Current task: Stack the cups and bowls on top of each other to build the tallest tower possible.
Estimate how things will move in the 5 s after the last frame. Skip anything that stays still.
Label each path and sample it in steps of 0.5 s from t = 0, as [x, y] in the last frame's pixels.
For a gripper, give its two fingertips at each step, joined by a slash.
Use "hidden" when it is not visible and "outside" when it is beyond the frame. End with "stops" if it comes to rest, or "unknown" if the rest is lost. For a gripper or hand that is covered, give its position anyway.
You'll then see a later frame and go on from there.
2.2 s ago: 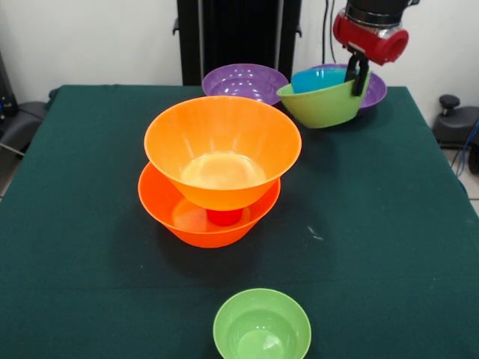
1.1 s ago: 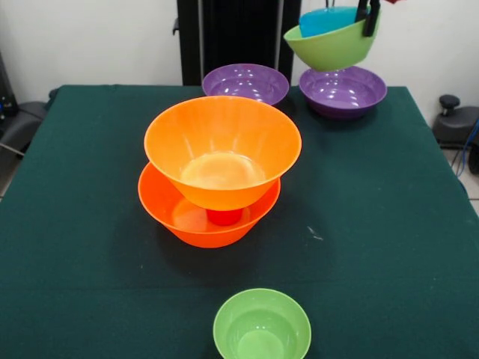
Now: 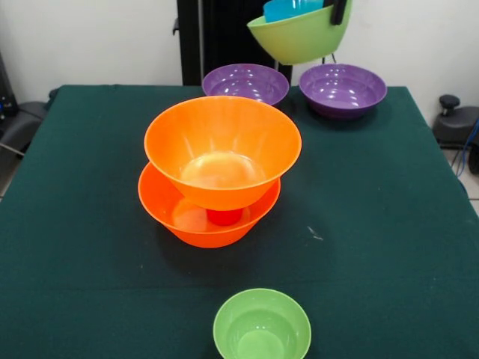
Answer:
large green bowl: [301, 31] [300, 31] [316, 30] [340, 29] [331, 31] [289, 35] [275, 42] [277, 49] [275, 55] [273, 60] [273, 64]
blue bowl: [298, 18] [296, 17] [314, 17] [339, 16] [331, 17] [288, 19] [275, 27] [278, 35] [276, 41] [274, 46] [273, 50]
gripper: [329, 23]/[329, 22] [332, 21]/[332, 21] [356, 21]/[356, 20] [389, 16]/[389, 16] [391, 16]/[390, 16] [333, 22]/[332, 22] [318, 31]/[317, 31] [320, 40]/[320, 40] [319, 48]/[319, 47] [320, 51]/[320, 51] [323, 53]/[323, 53]

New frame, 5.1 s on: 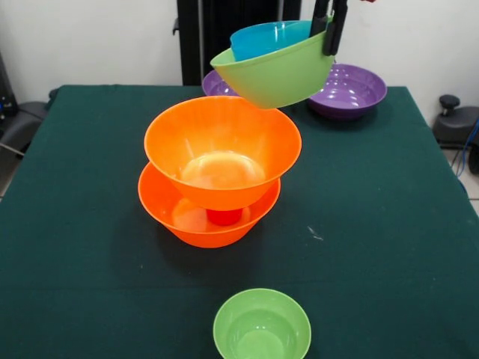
large green bowl: [273, 65] [261, 66] [247, 70] [235, 86] [229, 98] [220, 100] [210, 102] [208, 109] [210, 118] [210, 120] [211, 122]
blue bowl: [273, 51] [262, 52] [249, 55] [239, 72] [234, 84] [225, 86] [215, 88] [213, 95] [214, 104] [215, 107] [216, 109]
gripper: [321, 53]/[321, 53] [308, 55]/[308, 55] [298, 63]/[298, 63] [283, 88]/[283, 88] [278, 101]/[278, 101] [270, 102]/[269, 102] [253, 104]/[253, 104] [254, 114]/[254, 113] [255, 126]/[255, 126] stops

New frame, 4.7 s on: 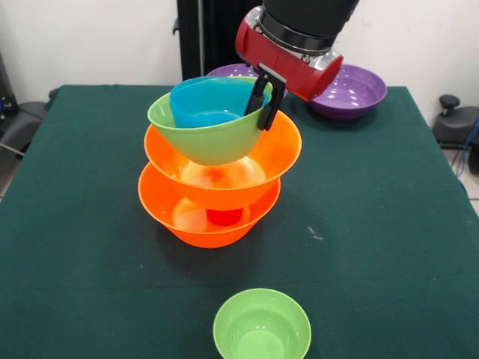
large green bowl: [210, 120] [212, 123] [212, 126] [217, 141] [217, 163] [213, 173] [220, 174] [212, 173] stops
blue bowl: [216, 107] [216, 110] [217, 113] [220, 134] [218, 166] [213, 178] [221, 179] [213, 178] stops
light orange bowl: [222, 153] [222, 153] [222, 153] [221, 153] [211, 158] [206, 166] [215, 165] [205, 165] stops
gripper: [256, 126]/[255, 126] [256, 130]/[256, 129] [257, 134]/[256, 134] [257, 134]/[256, 134] [270, 142]/[243, 123] [270, 142]/[243, 122] [270, 139]/[243, 119] [271, 128]/[243, 108] [273, 103]/[242, 83] [274, 98]/[243, 78] [256, 120]/[224, 101]

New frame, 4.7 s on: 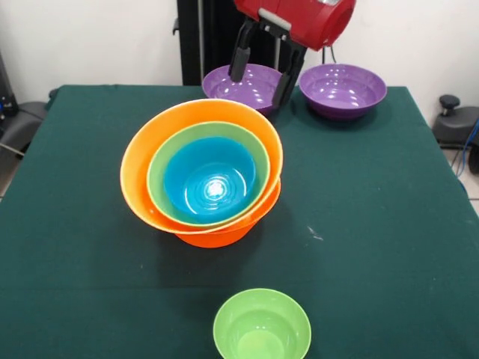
large green bowl: [208, 174] [218, 174] [215, 175] [208, 174] [218, 175] [214, 174] [211, 174] [217, 175] [211, 174] [215, 175] [216, 175]
blue bowl: [210, 179] [219, 179] [216, 179] [209, 178] [218, 179] [214, 179] [212, 179] [217, 179] [212, 179] [216, 180] [217, 180]
light orange bowl: [201, 166] [213, 165] [209, 166] [201, 166] [212, 166] [207, 166] [205, 166] [211, 165] [204, 166] [209, 166] [210, 166]
gripper: [271, 104]/[239, 85] [247, 123]/[216, 104] [216, 128]/[206, 122] [215, 139]/[215, 139] [219, 155]/[219, 155] [223, 161]/[223, 161] [226, 171]/[226, 171] [222, 171]/[222, 171] [214, 171]/[214, 171] [207, 185]/[207, 185] [205, 199]/[205, 199]

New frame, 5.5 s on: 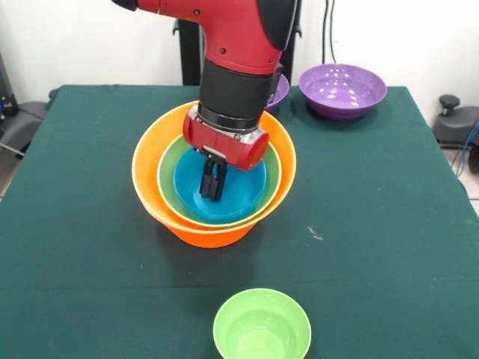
large green bowl: [219, 175] [217, 175] [206, 174] [216, 175] [204, 174] [204, 175] [190, 169] [192, 155] [194, 142] [207, 135] [235, 144]
blue bowl: [219, 180] [218, 180] [207, 178] [217, 178] [206, 178] [207, 179] [192, 173] [192, 156] [193, 143] [207, 136] [233, 144]
light orange bowl: [214, 166] [212, 165] [199, 166] [211, 166] [197, 167] [199, 167] [190, 162] [193, 155] [197, 147] [210, 141] [231, 146]
red cup: hidden hidden hidden hidden hidden hidden [222, 202] [222, 199] [218, 196] [210, 195] [210, 196]
gripper: [209, 200]/[209, 200] [214, 185]/[214, 185] [211, 166]/[211, 166] [197, 160]/[197, 160] [199, 166]/[199, 166] [204, 169]/[204, 169] [207, 165]/[207, 165] [213, 157]/[213, 157] [216, 149]/[216, 149] [217, 150]/[217, 150] [216, 163]/[216, 163]

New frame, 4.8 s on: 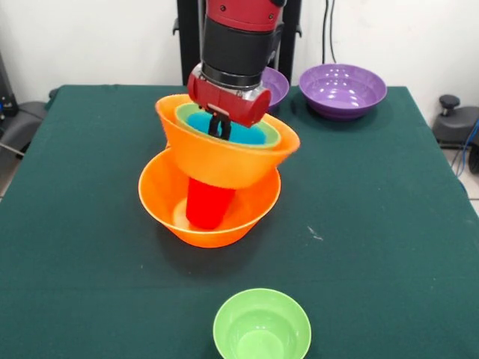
large green bowl: [227, 137] [246, 155] [246, 159] [238, 167] [238, 168] [238, 168] [238, 168] [240, 167] [244, 155] [232, 138] [225, 133]
blue bowl: [225, 136] [245, 155] [245, 161] [237, 171] [237, 173] [238, 174] [238, 174] [239, 172] [244, 157] [232, 139] [225, 134]
light orange bowl: [226, 141] [239, 153] [239, 156] [228, 164] [229, 163] [230, 162] [231, 162] [232, 161] [236, 152] [226, 141] [219, 138]
gripper: [216, 155]/[216, 155] [218, 166]/[218, 166] [217, 167]/[217, 167] [206, 158]/[206, 158] [196, 154]/[196, 154] [205, 153]/[205, 153] [224, 159]/[224, 159] [226, 163]/[226, 163] [218, 157]/[218, 157] [211, 150]/[211, 150] [206, 149]/[206, 149]

